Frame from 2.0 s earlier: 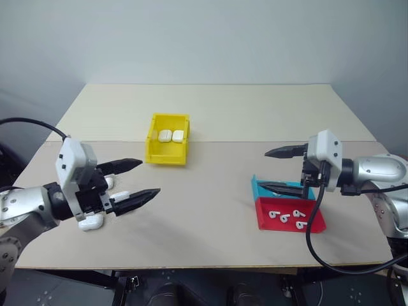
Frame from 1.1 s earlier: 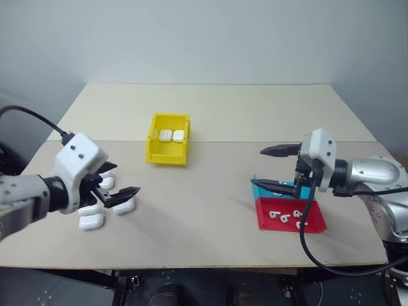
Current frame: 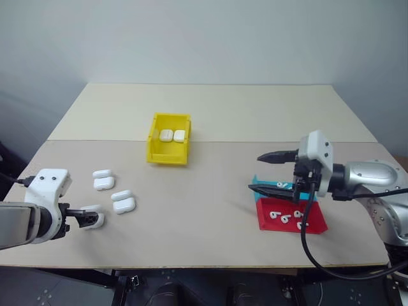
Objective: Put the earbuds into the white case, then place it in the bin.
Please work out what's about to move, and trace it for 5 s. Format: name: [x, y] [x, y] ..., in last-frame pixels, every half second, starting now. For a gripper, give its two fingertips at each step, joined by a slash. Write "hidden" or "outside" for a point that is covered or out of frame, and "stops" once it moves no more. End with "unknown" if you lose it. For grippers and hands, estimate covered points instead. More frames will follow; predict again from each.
white earbud case: [91, 219] [91, 219] [90, 219] [89, 219] [83, 162] [150, 131] [181, 143] [195, 157] [202, 166] stops
left gripper: [62, 212]/[98, 217] [68, 219]/[104, 220] [75, 220]/[110, 219] [76, 222]/[105, 221] [68, 170]/[101, 168] [146, 134]/[165, 146] [181, 142]/[193, 164] [194, 151]/[206, 180] [201, 159]/[212, 190] stops
right gripper: [257, 159]/[248, 186] [257, 159]/[249, 187] [255, 160]/[248, 189] [255, 162]/[247, 190] [252, 160]/[243, 187] [252, 155]/[241, 182] [262, 166]/[253, 191] [275, 189]/[271, 210] [277, 203]/[277, 220] [276, 206]/[275, 223] [272, 208]/[271, 215]

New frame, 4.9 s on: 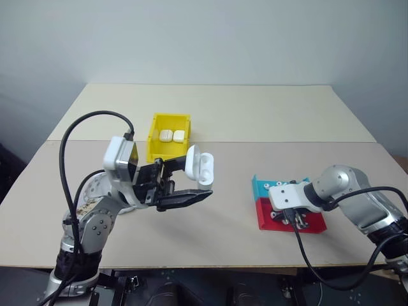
white earbud case: [200, 166] [200, 163] [212, 143] [213, 145] [215, 147] [214, 149] [212, 150] [203, 146] [200, 147] [197, 147] [196, 147]
white earbud: [275, 214] [266, 201] [244, 116] [232, 125] [224, 131] [220, 138] [218, 144] [209, 139] [205, 140] [201, 140] [199, 140]
left gripper: [200, 161]/[213, 192] [199, 158]/[213, 189] [210, 141]/[222, 168] [212, 143]/[224, 168] [213, 145]/[225, 170] [213, 147]/[225, 173] [211, 148]/[223, 174] [203, 143]/[215, 169] [199, 144]/[213, 170] [196, 145]/[211, 170] [195, 145]/[210, 170]
right gripper: [274, 211]/[273, 218] [266, 196]/[263, 203] [245, 108]/[239, 115] [233, 116]/[226, 125] [225, 122]/[219, 132] [222, 125]/[214, 141] [225, 121]/[213, 151] [247, 121]/[240, 156] [256, 160]/[259, 177] [261, 174]/[265, 184] [261, 176]/[267, 186]

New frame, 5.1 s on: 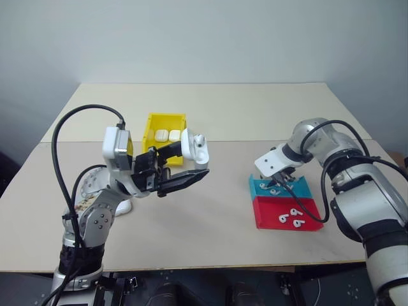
white earbud case: [196, 147] [194, 145] [194, 145] [190, 143] [189, 143] [200, 135] [209, 135] [209, 136] [210, 138] [217, 142] [229, 157]
white earbud: [199, 140] [198, 138] [198, 137] [194, 135] [194, 135] [207, 127] [216, 127] [216, 128] [217, 130] [221, 135] hidden
white earbud: [265, 187] [264, 185] [263, 185] [262, 185] [260, 180] [253, 145] [238, 120] [215, 135] [216, 142] [222, 145] hidden
left gripper: [195, 145]/[210, 170] [193, 143]/[208, 168] [193, 143]/[208, 168] [189, 142]/[206, 166] [189, 141]/[205, 166] [199, 133]/[214, 159] [208, 134]/[222, 159] [208, 136]/[223, 160] [209, 137]/[223, 161] [215, 141]/[228, 161] [226, 151]/[238, 175]
right gripper: [261, 177]/[268, 186] [259, 180]/[265, 188] [258, 181]/[264, 188] [258, 181]/[263, 187] [258, 178]/[256, 184] [254, 138]/[251, 147] [242, 110]/[236, 119] [218, 128]/[212, 137] [219, 135]/[215, 160] [232, 122]/[231, 126] [205, 151]/[204, 155]

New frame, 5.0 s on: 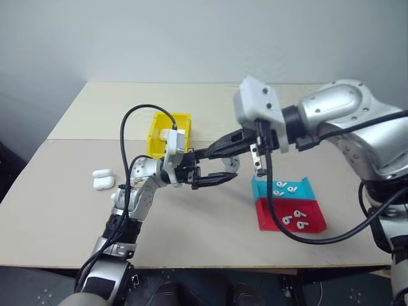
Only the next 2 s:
white earbud case: [229, 157] [209, 143] [167, 111] [170, 144] [172, 146]
left gripper: [226, 151]/[238, 175] [205, 139]/[217, 157] [156, 115]/[178, 115] [156, 132]/[178, 137] [150, 117]/[171, 135]
right gripper: [205, 151]/[204, 155] [226, 140]/[225, 144] [234, 130]/[233, 132] [239, 141]/[238, 142] [248, 150]/[248, 152]

